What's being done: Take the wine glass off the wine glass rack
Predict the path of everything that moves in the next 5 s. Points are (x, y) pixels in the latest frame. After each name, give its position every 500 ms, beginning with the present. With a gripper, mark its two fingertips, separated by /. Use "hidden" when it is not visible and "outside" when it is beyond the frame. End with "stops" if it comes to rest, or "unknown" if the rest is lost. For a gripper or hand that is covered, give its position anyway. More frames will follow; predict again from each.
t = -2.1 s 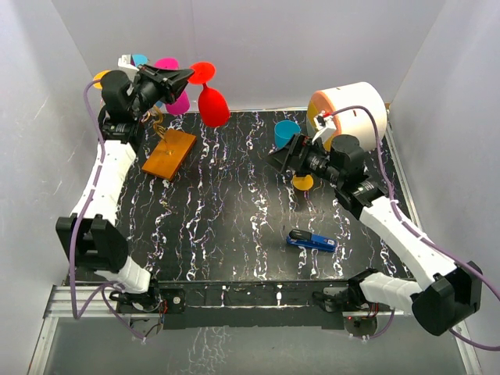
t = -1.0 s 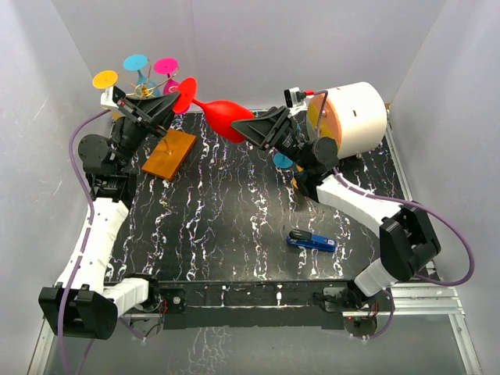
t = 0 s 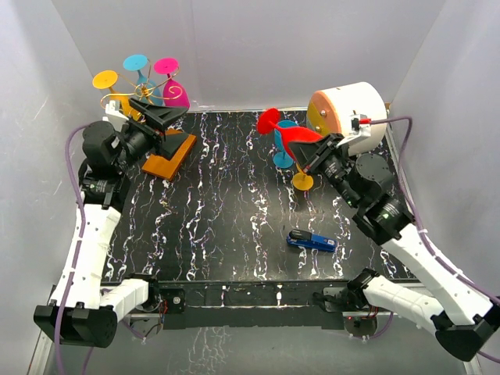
red wine glass: (295, 138) (348, 163) (363, 183) (346, 192) (335, 195) (332, 190) (329, 186) stops
robot's left gripper: (187, 134)/(186, 109) (186, 131)/(181, 101) (178, 130)/(182, 105) (165, 131)/(176, 113) (167, 132)/(180, 116) (168, 135)/(182, 119) (168, 135)/(183, 120) (166, 135)/(183, 122) (140, 124)/(168, 112) (139, 98)/(167, 84) (161, 84)/(175, 64)
robot's right gripper: (289, 142)/(290, 142) (343, 169)/(344, 169) (355, 184)/(356, 185) (326, 201)/(327, 202) (325, 192)/(326, 192) (321, 187)/(323, 187) (317, 182)/(324, 183) (309, 165)/(332, 167) (292, 158)/(316, 157) (278, 158)/(297, 156) (282, 157)/(303, 159)

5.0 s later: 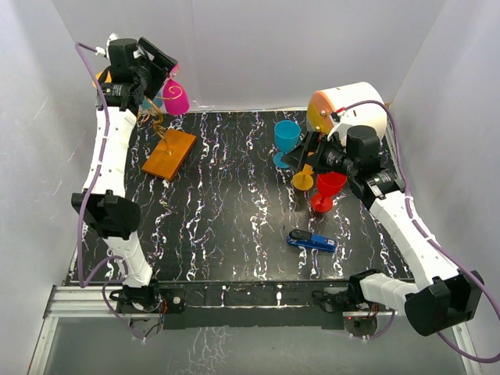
pink wine glass: (174, 93) (174, 93) (174, 93) (174, 93) (171, 92) (173, 92) (176, 93) (176, 94) (161, 90) (162, 82) (177, 77)
robot's left gripper: (162, 82)/(175, 62) (161, 78)/(167, 63) (159, 75)/(163, 63) (159, 75)/(162, 69) (158, 69)/(159, 67) (161, 66)/(161, 65) (165, 67)/(165, 66) (163, 67)/(164, 66) (146, 65)/(146, 64) (147, 55)/(147, 53) (166, 54)/(166, 53)

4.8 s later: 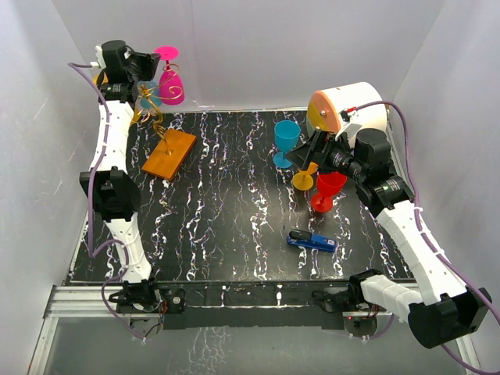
pink wine glass: (170, 81) (190, 70) (202, 75) (215, 80) (218, 93) (222, 101) (228, 104) (242, 107) (254, 117) (261, 134) (268, 151)
robot's left gripper: (159, 57)/(159, 55) (175, 45)/(175, 44) (189, 46)/(188, 45) (180, 60)/(179, 59) (177, 79)/(176, 78) (178, 88)/(177, 88) (181, 95)/(179, 94) (193, 124)/(178, 104) (177, 155)/(183, 137) (152, 183)/(169, 166) (153, 186)/(171, 168)
robot's right gripper: (287, 154)/(308, 155) (287, 154)/(307, 155) (281, 148)/(298, 149) (261, 126)/(269, 129) (237, 114)/(237, 114) (242, 105)/(239, 105) (245, 106)/(244, 106) (251, 109)/(251, 109) (263, 125)/(263, 125) (252, 142)/(252, 142) (259, 153)/(260, 153)

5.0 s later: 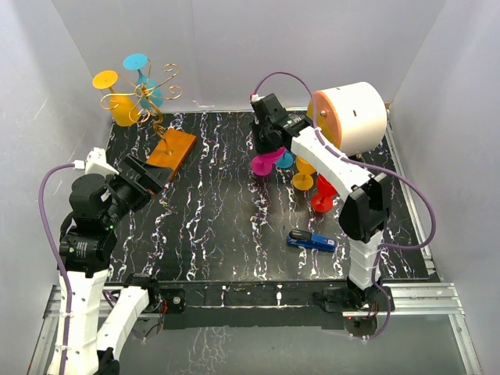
pink wine glass: (268, 152) (266, 148) (264, 148) (261, 148) stops
robot's left gripper: (153, 186)/(171, 168) (151, 185)/(170, 168) (149, 184)/(169, 168) (149, 183)/(169, 167) (144, 175)/(166, 160) (122, 126)/(152, 112) (106, 91)/(141, 79) (76, 93)/(106, 79) (83, 88)/(112, 75) (86, 85)/(115, 74) (91, 87)/(119, 77)
robot's right gripper: (258, 152)/(259, 152) (256, 150)/(257, 150) (255, 150)/(256, 150) (252, 149)/(255, 148) (242, 139)/(259, 134) (246, 146)/(269, 139) (251, 169)/(271, 161) (256, 170)/(277, 161) (258, 170)/(281, 160) (257, 168)/(279, 158) (255, 168)/(277, 158)

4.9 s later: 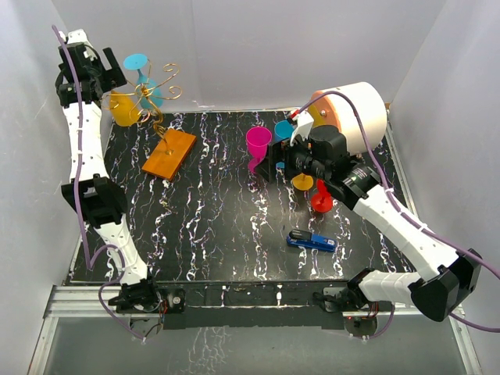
yellow wine glass: (120, 104) (120, 104) (120, 104) (120, 104) (120, 104) (121, 102) (121, 101) (124, 100) (128, 99) (128, 99) (110, 99)
robot's left gripper: (91, 87)/(119, 77) (91, 83)/(116, 74) (91, 80)/(115, 72) (89, 82)/(117, 72) (90, 83)/(116, 73) (93, 82)/(115, 74) (92, 80)/(114, 71) (96, 73)/(118, 65) (103, 75)/(124, 68) (101, 75)/(123, 67) (94, 87)/(117, 79)

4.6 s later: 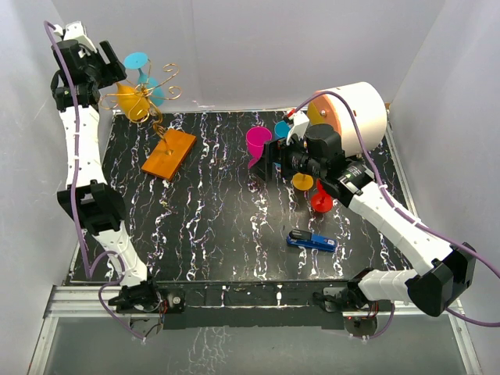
yellow wine glass: (127, 98) (106, 99) (85, 100) (97, 99) (157, 119) (200, 144) (209, 155) (230, 181) (272, 187) (286, 178) (283, 169)
robot's left gripper: (101, 75)/(122, 68) (90, 90)/(113, 81) (51, 86)/(77, 72) (31, 85)/(61, 67) (128, 105)/(145, 93) (163, 129)/(171, 118) (171, 142)/(178, 129) (142, 154)/(165, 142) (126, 173)/(154, 160) (123, 174)/(151, 161) (121, 174)/(150, 162)
robot's right gripper: (251, 168)/(273, 159) (251, 170)/(273, 161) (249, 170)/(271, 161) (242, 172)/(261, 165) (228, 160)/(237, 156) (224, 147)/(221, 149) (226, 156)/(225, 156) (233, 177)/(233, 178) (266, 194)/(267, 193) (277, 179)/(278, 179) (271, 172)/(272, 172)

